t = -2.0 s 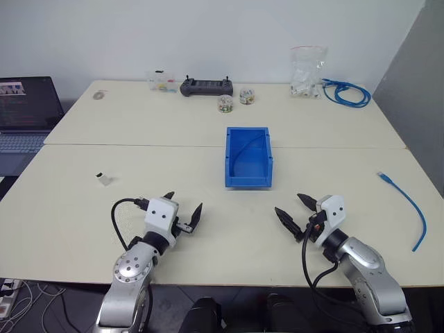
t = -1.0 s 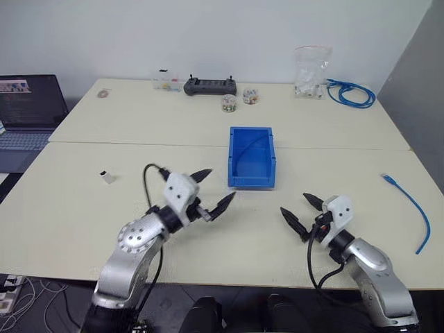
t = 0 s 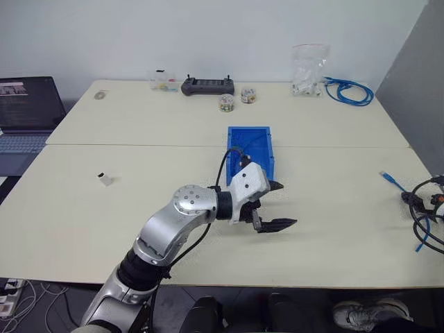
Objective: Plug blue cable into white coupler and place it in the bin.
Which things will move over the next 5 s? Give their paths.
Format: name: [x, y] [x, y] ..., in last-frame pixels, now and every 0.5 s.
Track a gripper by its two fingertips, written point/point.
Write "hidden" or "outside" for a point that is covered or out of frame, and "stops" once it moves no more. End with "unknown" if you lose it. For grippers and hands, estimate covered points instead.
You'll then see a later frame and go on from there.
short blue network cable: [414, 205] [414, 205] [402, 202] [375, 185] [302, 209] [257, 223] [255, 220] [253, 220] [253, 220] [252, 222] [288, 203]
left gripper: [284, 187]/[298, 221] [289, 182]/[300, 216] [282, 183]/[293, 216] [248, 183]/[260, 214] [185, 203]/[201, 230] [170, 219]/[184, 248] [182, 207]/[194, 236] [201, 202]/[207, 232] [203, 214]/[203, 225] [203, 217]/[203, 221] [233, 213]/[233, 217]
right gripper: [402, 194]/[432, 182] [405, 203]/[417, 201] [402, 203]/[405, 201] [373, 185]/[374, 182] [295, 205]/[296, 203] [248, 221]/[250, 217] [252, 218]/[255, 200] [259, 237]/[263, 210] [258, 237]/[262, 209] [258, 239]/[262, 208] [256, 249]/[259, 218]

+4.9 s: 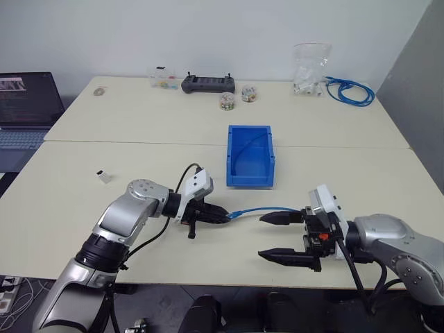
short blue network cable: [283, 210] [310, 176] [306, 167] [306, 161] [308, 159] [306, 160] [311, 160] [303, 161] stops
left gripper: [230, 215]/[230, 220] [244, 203]/[244, 207] [242, 206]/[242, 210] [243, 206]/[243, 210] [244, 207]/[244, 211] [237, 205]/[238, 218] [195, 194]/[210, 209] [109, 189]/[141, 194] [89, 178]/[122, 178] [91, 170]/[114, 168] [99, 173]/[108, 173]
right gripper: [257, 253]/[259, 219] [253, 235]/[260, 214] [244, 210]/[251, 193] [242, 202]/[245, 194] [243, 201]/[244, 197] [241, 204]/[243, 200] [249, 200]/[250, 195] [244, 201]/[246, 196] stops

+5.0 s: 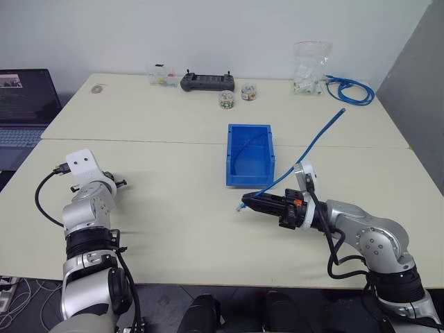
short blue network cable: [300, 161] [303, 168] [305, 175] [282, 182] [258, 189] [250, 194] [241, 198] [250, 184] [268, 163] [287, 132] [247, 127]
white coupler: hidden hidden [225, 223] [227, 224] [228, 224] [228, 224] [227, 225] [230, 214] [238, 197] [246, 171] [246, 172]
left gripper: [99, 173]/[108, 173] [157, 194]/[163, 200] [215, 214]/[218, 227] [227, 219]/[230, 233] [228, 219]/[231, 233] [227, 219]/[230, 233] [226, 219]/[229, 234] [220, 212]/[224, 230] [212, 201]/[219, 225] [206, 189]/[216, 217] [213, 182]/[223, 212]
right gripper: [241, 200]/[243, 196] [248, 202]/[249, 197] [255, 203]/[256, 198] [243, 209]/[244, 204] [229, 216]/[231, 210] [226, 219]/[228, 213] [224, 221]/[225, 215] [228, 210]/[230, 204] [239, 190]/[240, 185] [249, 163]/[251, 158] [248, 150]/[252, 143]

